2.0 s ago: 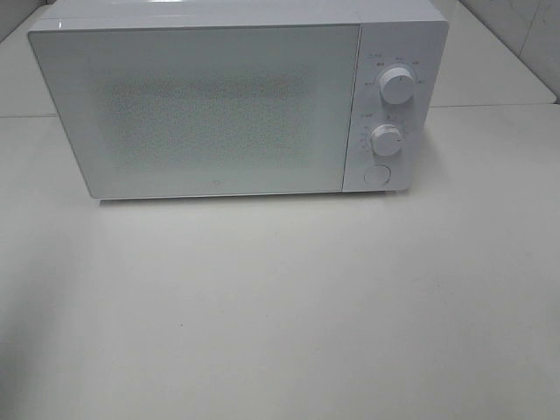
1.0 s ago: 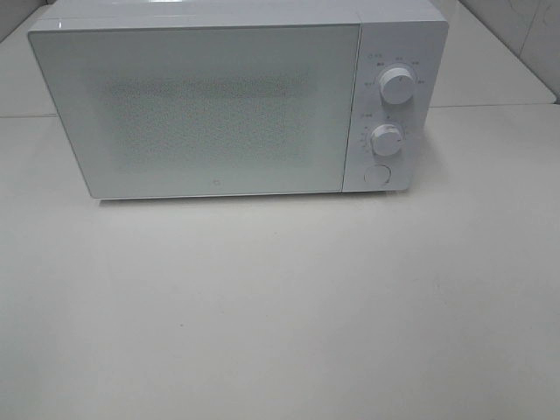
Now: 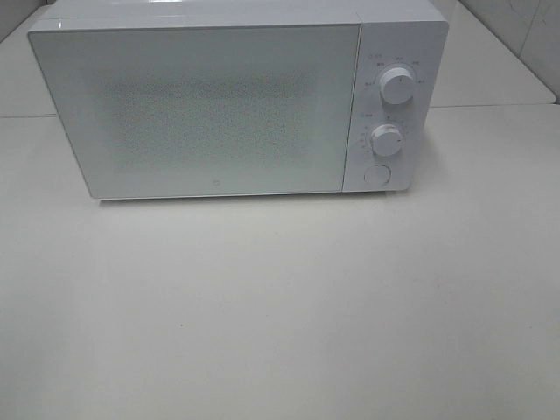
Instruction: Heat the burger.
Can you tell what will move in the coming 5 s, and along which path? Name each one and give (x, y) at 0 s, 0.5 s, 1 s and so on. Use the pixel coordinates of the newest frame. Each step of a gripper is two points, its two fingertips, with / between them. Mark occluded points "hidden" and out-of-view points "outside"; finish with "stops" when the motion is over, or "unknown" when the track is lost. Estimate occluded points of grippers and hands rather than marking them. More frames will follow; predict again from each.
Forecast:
right gripper: outside outside outside outside (503, 156)/(520, 93) (433, 158)/(449, 116) (389, 135)/(415, 129) (377, 145)/(404, 143) (370, 145)/(403, 143) stops

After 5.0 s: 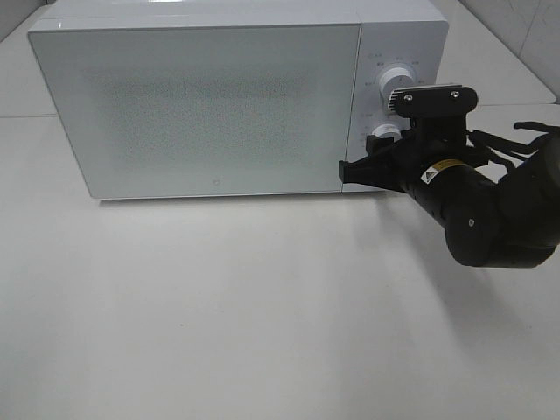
right gripper: (372, 143)/(399, 141) (377, 134)/(394, 149) (382, 128)/(388, 156) (390, 121)/(387, 161) (391, 124)/(392, 176) (377, 171)/(399, 153) (360, 196)/(392, 164) (383, 225)/(386, 180) (409, 223)/(445, 205) (496, 204)/(539, 187) outside

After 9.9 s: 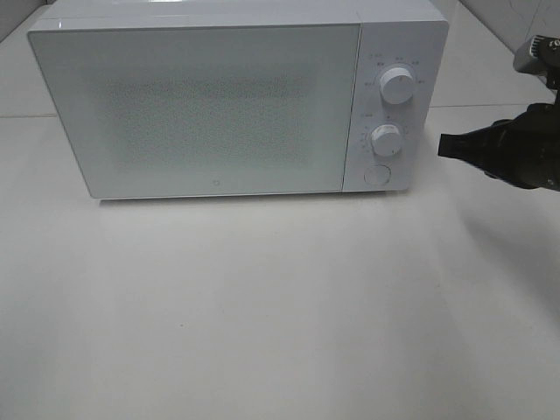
white microwave door: (201, 113) (201, 113) (201, 113) (201, 113) (201, 113) (201, 113) (201, 113) (201, 113) (190, 132) (176, 157) (156, 179)
right gripper: (488, 166)/(497, 129) (439, 191)/(446, 157) (419, 207)/(424, 182) (386, 200)/(392, 184) (353, 192)/(361, 186) (368, 189)/(372, 191) (372, 179)/(376, 183) (369, 175)/(373, 180) stops

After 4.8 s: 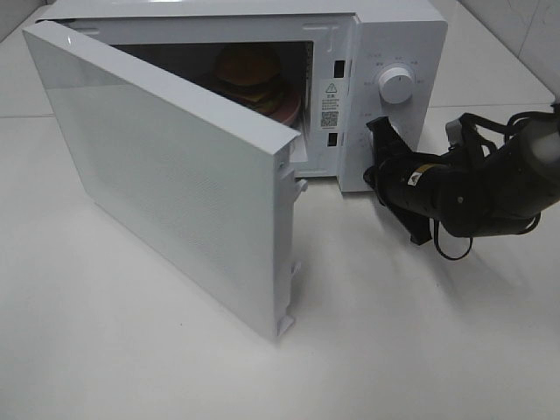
white microwave door: (168, 171) (138, 191) (128, 198) stops
right gripper: (367, 174)/(372, 178) (376, 168)/(380, 173) (357, 176)/(362, 175) (364, 199)/(371, 195) (399, 228)/(405, 224) (418, 249)/(425, 245) (375, 237)/(387, 234) (333, 224)/(350, 223) (280, 211)/(296, 204) (232, 193)/(246, 177) (209, 176)/(228, 160)

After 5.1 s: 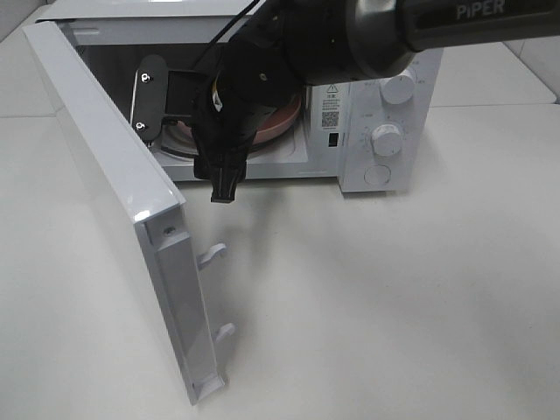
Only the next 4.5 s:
pink plate: (234, 109) (234, 109) (234, 109) (234, 109) (234, 110) (234, 111) (234, 108) (235, 108) (235, 116) (235, 121)
right gripper: (203, 175)/(222, 157) (211, 181)/(235, 178) (219, 178)/(248, 178) (228, 171)/(258, 172) (236, 163)/(261, 163) (236, 161)/(251, 158) (238, 145)/(244, 157) (240, 144)/(246, 157) (242, 146)/(248, 159) (245, 144)/(250, 158)

